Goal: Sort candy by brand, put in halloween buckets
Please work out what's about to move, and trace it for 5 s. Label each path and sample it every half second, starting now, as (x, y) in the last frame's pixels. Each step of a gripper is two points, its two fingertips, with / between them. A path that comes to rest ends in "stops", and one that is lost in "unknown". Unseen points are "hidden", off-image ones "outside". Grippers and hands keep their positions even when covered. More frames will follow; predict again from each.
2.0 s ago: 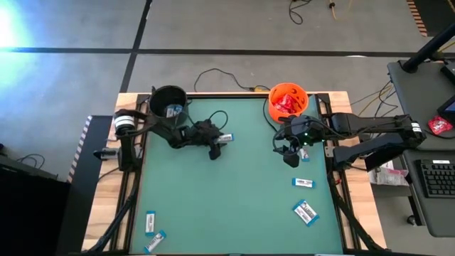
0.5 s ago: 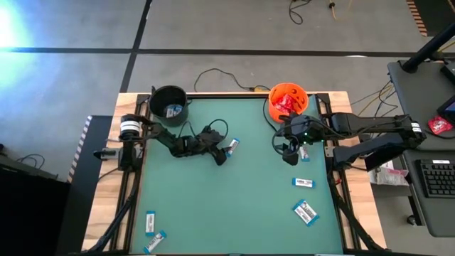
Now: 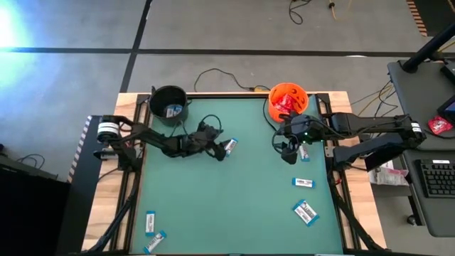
blue and white candy bar: (230, 147) (230, 147) (230, 147) (225, 141) (217, 131) hidden hidden hidden (172, 111) stops
blue and white candy bar: (304, 152) (304, 152) (304, 152) (304, 152) (304, 152) (304, 152) (304, 152) (304, 152) (303, 151) (294, 155) (270, 164)
robot's left gripper: (225, 131)/(231, 140) (229, 141)/(237, 149) (226, 144)/(233, 148) (226, 145)/(230, 148) (225, 141)/(227, 144) (174, 101)/(178, 103) (164, 105)/(170, 107) (170, 95)/(182, 100) (194, 136)/(198, 148) (196, 160)/(200, 172) (205, 166)/(209, 181)
robot's right gripper: (273, 145)/(274, 135) (270, 142)/(272, 132) (270, 142)/(272, 132) (270, 142)/(272, 132) (270, 142)/(272, 132) (270, 141)/(272, 132) (275, 152)/(278, 144) (293, 158)/(301, 153) (290, 152)/(298, 149) (295, 153)/(304, 150) (255, 172)/(259, 167)

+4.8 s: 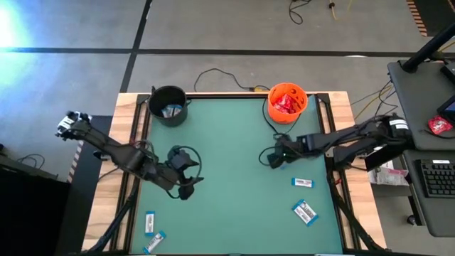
blue and white candy bar: (282, 161) (254, 169) (248, 171) (248, 171) (246, 171) (244, 170) (216, 140) (189, 110) hidden (167, 111) (169, 110)
robot's left gripper: (199, 164)/(204, 178) (222, 171)/(222, 187) (244, 162)/(239, 176) (253, 164)/(247, 175) (247, 170)/(244, 177) (240, 168)/(241, 174) (238, 164)/(239, 168) (200, 116)/(202, 119) (160, 96)/(164, 97) (155, 97)/(165, 101) (159, 100)/(171, 105)
robot's right gripper: (274, 160)/(281, 157) (260, 183)/(262, 176) (272, 188)/(275, 180) (275, 187)/(278, 178) (279, 182)/(282, 174) (284, 165)/(286, 159) (282, 157)/(284, 151) (276, 156)/(279, 148) (267, 163)/(271, 156) (281, 183)/(286, 176) (298, 210)/(305, 201)

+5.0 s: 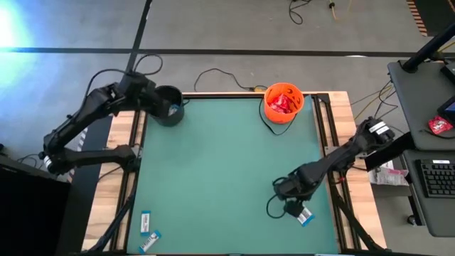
blue and white candy bar: (304, 210) (301, 209) (285, 202) (265, 190) (265, 190) (264, 190) (264, 189) (263, 186) (264, 184) (266, 184) (268, 185)
blue and white candy bar: (298, 215) (297, 215) (291, 217) (288, 218) hidden hidden hidden (250, 181) stops
robot's left gripper: (159, 100)/(171, 105) (160, 106)/(172, 112) (163, 110)/(174, 117) (159, 109)/(169, 115) (184, 119)/(188, 133) (199, 125)/(203, 138) (206, 134)/(209, 147) (215, 143)/(219, 156) (242, 168)/(238, 180) (254, 178)/(248, 187) (253, 183)/(248, 189)
robot's right gripper: (298, 210)/(305, 201) (295, 221)/(302, 213) (277, 204)/(282, 200) (270, 200)/(273, 195) (290, 218)/(290, 215) (288, 219)/(288, 217) (271, 206)/(271, 204) (254, 181)/(254, 180) (273, 195)/(273, 194) (276, 199)/(276, 198) (277, 201)/(277, 200)

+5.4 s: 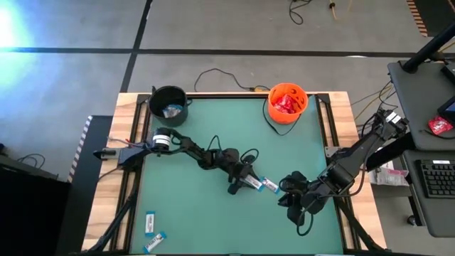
blue and white candy bar: (253, 182) (254, 180) (241, 160) (220, 139) hidden hidden hidden hidden (171, 110) stops
robot's left gripper: (256, 183)/(252, 190) (257, 181)/(255, 185) (252, 166)/(251, 171) (199, 110)/(201, 114) (168, 92)/(171, 94) (166, 98)/(170, 100) (162, 101)/(166, 102) (157, 97)/(166, 101) (180, 112)/(185, 118) (206, 146)/(209, 154) (212, 155)/(216, 162)
robot's right gripper: (279, 204)/(279, 203) (279, 204)/(279, 203) (277, 204)/(278, 202) (269, 186)/(269, 185) (253, 154)/(253, 152) (253, 158)/(253, 157) (258, 162)/(258, 160) (258, 163)/(258, 161) (263, 167)/(263, 165) (266, 169)/(266, 168) (270, 171)/(270, 170)

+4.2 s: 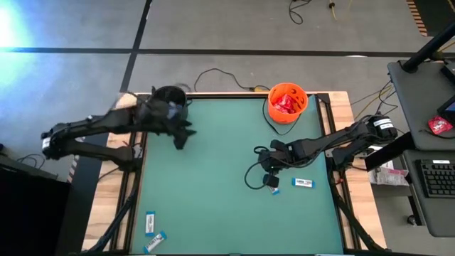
blue and white candy bar: (271, 184) (271, 184) (271, 184) (271, 184) (269, 183) (254, 176) (246, 173) (246, 173) (246, 173) (245, 175) (245, 171)
robot's left gripper: (192, 124)/(196, 131) (210, 151)/(213, 159) (211, 158)/(216, 164) (203, 167)/(208, 173) (194, 167)/(198, 173) (205, 163)/(208, 171) (236, 164)/(231, 177) (257, 166)/(249, 176) (254, 167)/(247, 177) (249, 174)/(243, 181) (248, 173)/(245, 176)
robot's right gripper: (263, 167)/(263, 166) (268, 171)/(268, 169) (270, 172)/(270, 171) (271, 180)/(271, 178) (268, 184)/(268, 183) (243, 173)/(242, 172) (255, 176)/(255, 174) (269, 199)/(270, 198) (270, 204)/(271, 203) (270, 206)/(271, 205) (267, 197)/(268, 196)

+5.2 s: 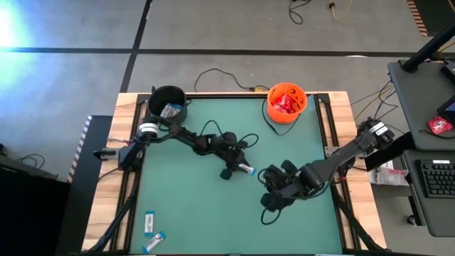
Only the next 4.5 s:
blue and white candy bar: (245, 168) (233, 154) (221, 140) (211, 129) (212, 129) hidden hidden (215, 132) (206, 120) (167, 96)
robot's left gripper: (248, 166)/(246, 169) (231, 143)/(231, 145) (199, 107)/(199, 107) (212, 116)/(214, 121) (212, 123)/(213, 132) (218, 130)/(219, 138) (221, 133)/(222, 137) (222, 133)/(223, 136) (214, 117)/(216, 120) (171, 89)/(174, 91)
robot's right gripper: (266, 187)/(267, 186) (266, 170)/(267, 169) (264, 159)/(264, 158) (269, 153)/(269, 152) (271, 150)/(272, 149) stops

